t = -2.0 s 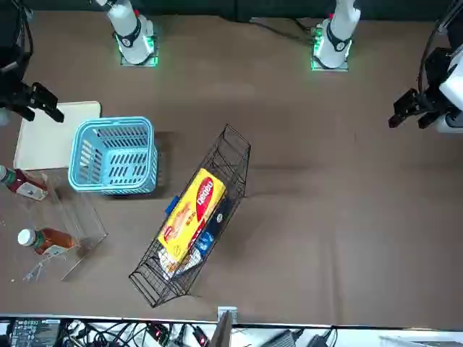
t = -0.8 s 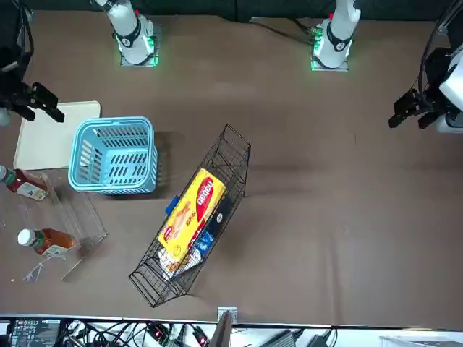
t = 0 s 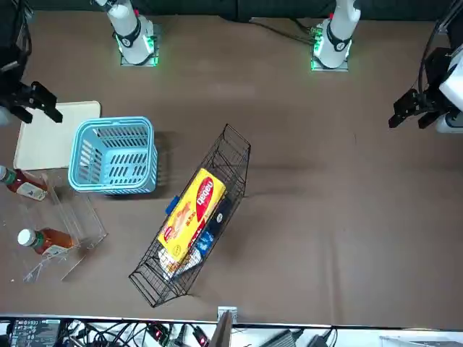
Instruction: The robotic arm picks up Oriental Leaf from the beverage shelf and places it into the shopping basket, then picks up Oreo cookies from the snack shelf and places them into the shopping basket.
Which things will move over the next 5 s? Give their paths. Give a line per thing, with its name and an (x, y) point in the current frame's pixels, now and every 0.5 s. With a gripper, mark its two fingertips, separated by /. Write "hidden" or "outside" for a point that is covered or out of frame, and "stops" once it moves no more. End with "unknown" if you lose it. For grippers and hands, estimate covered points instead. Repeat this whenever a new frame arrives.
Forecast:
left gripper: (61, 121)/(30, 121) (42, 119)/(11, 127) outside outside outside (5, 166)/(0, 179) (9, 169)/(0, 181) (15, 170)/(1, 181) (18, 169)/(2, 181) stops

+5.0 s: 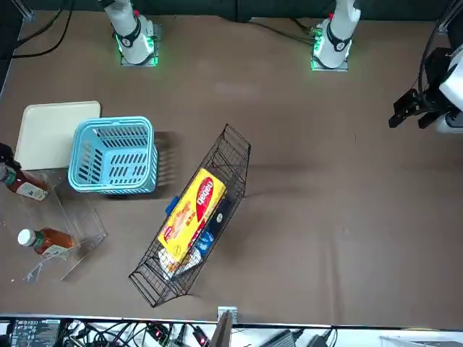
tea bottle with white cap: (24, 184) (24, 184) (24, 184) (24, 184) (22, 183) (13, 175) (6, 159) (19, 142) (46, 132) (66, 132) (79, 143)
left gripper: (19, 168)/(3, 181) (19, 169)/(3, 181) (19, 172)/(7, 180) (19, 172)/(7, 180) (16, 171)/(6, 179) (4, 163)/(0, 172) outside outside (45, 121)/(34, 126) (61, 122)/(50, 128) (77, 134)/(67, 141)

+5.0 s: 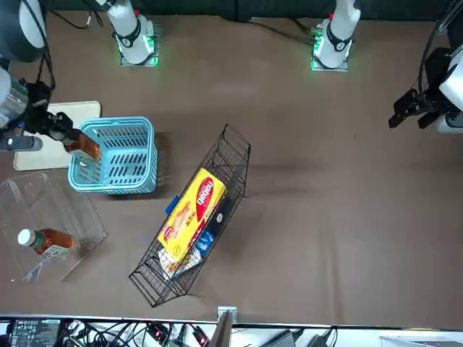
tea bottle with white cap: (79, 143) (95, 150) (106, 157) (111, 160) stops
left gripper: (77, 134)/(67, 141) (95, 142)/(85, 149) (106, 150)/(96, 157) (112, 154)/(102, 161) (113, 152)/(99, 161) (98, 144)/(75, 149) (88, 135)/(62, 136) (99, 133)/(73, 140) (113, 133)/(89, 148) (126, 133)/(103, 155) (133, 137)/(112, 163)

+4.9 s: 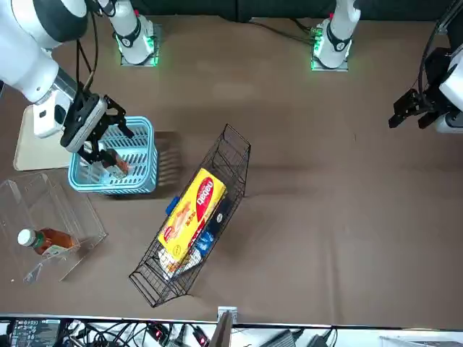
left gripper: (132, 136)/(111, 162) (137, 142)/(120, 170) (143, 149)/(129, 178) (156, 159)/(143, 188) (167, 166)/(154, 193) (173, 171)/(159, 197) (175, 181)/(160, 206) (177, 187)/(162, 213) (180, 190)/(165, 216) (181, 192)/(167, 218) (182, 193)/(167, 219)

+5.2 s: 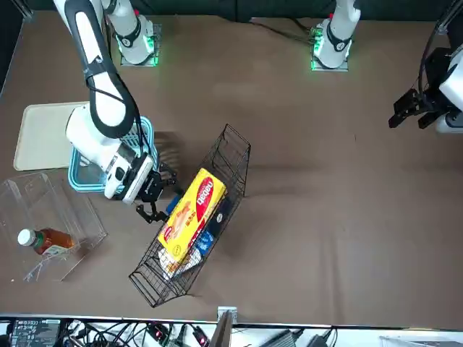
blue Oreo cookie box: (190, 226) (190, 226) (190, 226) (189, 226) (185, 228) (175, 218) (161, 196) (142, 173) (124, 152) (114, 141) (107, 134)
left gripper: (183, 194)/(168, 220) (181, 196)/(169, 217) (180, 198)/(168, 217) (178, 199)/(167, 217) (173, 200)/(162, 219) (162, 189)/(152, 210) (147, 166)/(135, 188) (126, 143)/(114, 168) (110, 124)/(97, 150) (104, 116)/(90, 137) (103, 114)/(84, 128)

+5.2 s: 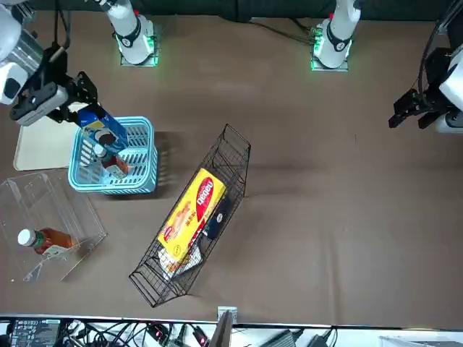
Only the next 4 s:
blue Oreo cookie box: (103, 130) (107, 129) (118, 153) (128, 159) (133, 162) stops
left gripper: (102, 113)/(82, 123) (109, 118)/(88, 124) (120, 143)/(101, 147) (134, 153)/(115, 156) (141, 157)/(120, 159) (139, 155)/(114, 156) (122, 136)/(97, 138) (98, 112)/(71, 112) (67, 106)/(38, 103)

